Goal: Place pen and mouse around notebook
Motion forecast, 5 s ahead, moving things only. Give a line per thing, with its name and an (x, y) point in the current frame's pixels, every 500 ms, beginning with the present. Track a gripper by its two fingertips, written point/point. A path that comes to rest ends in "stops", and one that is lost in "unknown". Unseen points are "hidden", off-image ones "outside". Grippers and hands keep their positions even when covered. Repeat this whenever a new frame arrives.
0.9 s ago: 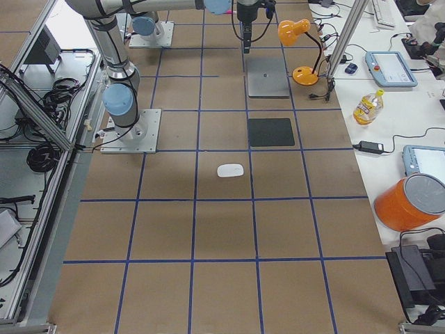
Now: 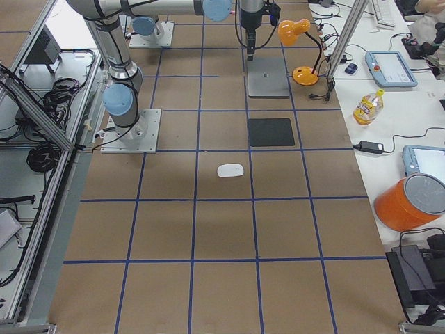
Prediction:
white computer mouse: (230, 170) (230, 170) (230, 170) (230, 170) (230, 170) (230, 170) (231, 170) (237, 161) (248, 150) (259, 139) (270, 129)
pink pen: hidden hidden (227, 12) (227, 12) (227, 12) (227, 12) (227, 12) (227, 12) (230, 10) (234, 8) (237, 7)
robot's left gripper: outside outside outside outside outside/(225, 5) (226, 4)/(226, 10) (227, 8)/(226, 13) (227, 10)/(227, 13) (227, 10)/(227, 11) (230, 4)/(230, 5) (236, 6)/(237, 8)
robot's right gripper: (250, 47)/(251, 62) (249, 91)/(252, 108) (241, 128)/(243, 146) (237, 147)/(240, 164) (233, 158)/(235, 175) (230, 163)/(232, 180) (230, 167)/(231, 178) (237, 157)/(238, 168) (261, 133)/(261, 143) (269, 124)/(270, 134) (270, 126)/(271, 136)

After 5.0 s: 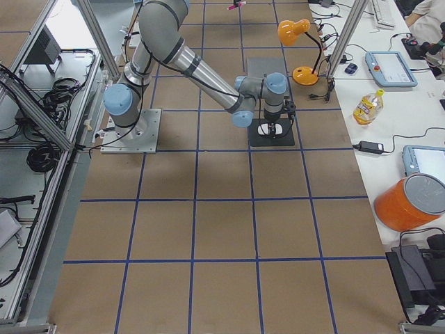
pink pen: (237, 6) (236, 19) (234, 33) (230, 51) (230, 63) (231, 74) (233, 75) stops
robot's left gripper: (236, 6)/(237, 7) (235, 15)/(237, 16) (235, 31)/(237, 32) (231, 50)/(233, 50) (228, 67)/(230, 67) (231, 74)/(234, 74) (231, 67)/(242, 69) (242, 44)/(253, 49) (244, 25)/(250, 32) (240, 8)/(244, 15) outside/(230, 0)
robot's right gripper: (270, 126)/(271, 136) (271, 121)/(272, 136) (263, 97)/(263, 113) (241, 73)/(240, 89) (235, 60)/(234, 75) (244, 42)/(244, 57) (251, 41)/(251, 55) stops

